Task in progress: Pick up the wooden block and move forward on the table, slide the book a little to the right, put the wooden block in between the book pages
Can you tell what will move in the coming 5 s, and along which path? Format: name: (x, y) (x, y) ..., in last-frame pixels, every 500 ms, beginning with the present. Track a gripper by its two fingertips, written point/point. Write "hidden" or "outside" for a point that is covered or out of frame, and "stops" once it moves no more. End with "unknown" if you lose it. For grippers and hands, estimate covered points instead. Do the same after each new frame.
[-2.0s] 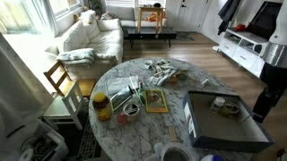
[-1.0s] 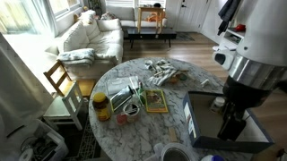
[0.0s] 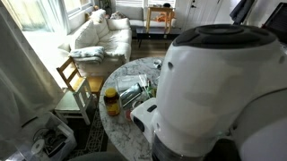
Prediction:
wooden block: hidden hidden (180, 132) (180, 132) (180, 132) (180, 132) (180, 132) (180, 132) (180, 132) (178, 130) (173, 125)
gripper: (160, 155)/outside (161, 153)/outside (172, 120)/(169, 143) (175, 113)/(169, 133) (182, 112)/(173, 127) (183, 110)/(172, 119) (183, 117)/(171, 126) (185, 121)/(173, 128) (183, 127)/(174, 131) (179, 127)/(174, 129) (171, 117)/(168, 119)

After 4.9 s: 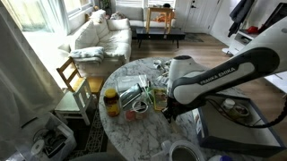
wooden block: (174, 126) (170, 122) (167, 119) (164, 119) (162, 119) stops
yellow book: (163, 99) (163, 99) (163, 99) (163, 99) (163, 99) (163, 99) (163, 99) (163, 99) (165, 99) (166, 98) (168, 96)
gripper: (174, 120)/(170, 122) (165, 113)/(162, 116) (163, 113)/(160, 116) (158, 114)/(157, 118) (157, 105)/(153, 112) (164, 100)/(156, 110) (164, 101)/(155, 109) (164, 102)/(155, 110) (164, 101)/(157, 107) (163, 101)/(161, 103) (169, 92)/(169, 92)

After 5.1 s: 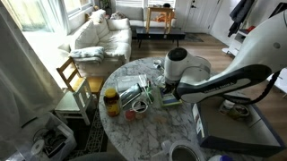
yellow book: (169, 96) (170, 101) (173, 107) (179, 108) (183, 107) stops
gripper: (170, 92)/(170, 92) (176, 96)/(176, 96) (173, 104)/(173, 105) (179, 106)/(179, 106) (186, 104)/(186, 104) (190, 102)/(183, 106) (185, 96)/(171, 104) (173, 103)/(161, 113) (168, 110)/(160, 122) (165, 113)/(159, 125) (163, 119)/(160, 125)

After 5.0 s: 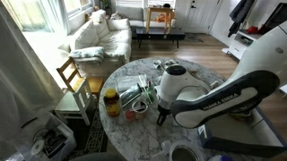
wooden block: (160, 122) (161, 120) (163, 114) (165, 115) (168, 116) (170, 116) (169, 116) (167, 116) (166, 114) (165, 113) (166, 112)
gripper: (163, 119)/(160, 125) (162, 118)/(160, 122) (162, 112)/(162, 116) (166, 110)/(166, 114) (169, 114)/(169, 118) (169, 114)/(170, 117) (169, 113)/(169, 116) (166, 114)/(167, 117) (165, 111)/(165, 115) (165, 110)/(165, 113) (167, 109)/(167, 113)

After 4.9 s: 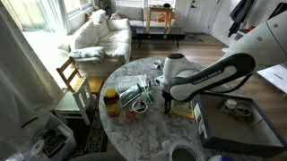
wooden block: (166, 112) (167, 111) (168, 110) (170, 111) (172, 115) (174, 119) (173, 118) stops
gripper: (166, 109)/(166, 113) (168, 108)/(168, 112) (169, 109)/(169, 112) (171, 109)/(171, 113) (172, 113)/(173, 117) (175, 117)/(176, 120) (174, 116)/(175, 119) (173, 116)/(174, 119) stops

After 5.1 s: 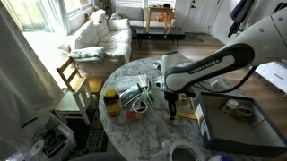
wooden block: (171, 118) (171, 119) (171, 119) (171, 119) (170, 119) (171, 118) (171, 118) (172, 118) (172, 116) (172, 113) (172, 110)
gripper: (172, 116)/(173, 119) (171, 117)/(172, 120) (171, 117)/(172, 121) (171, 117)/(172, 121) (171, 117)/(171, 120) (171, 116)/(172, 119) (172, 116)/(173, 120) (172, 116)/(173, 119) (172, 115)/(173, 118) (172, 112)/(172, 115) (173, 108)/(173, 111)

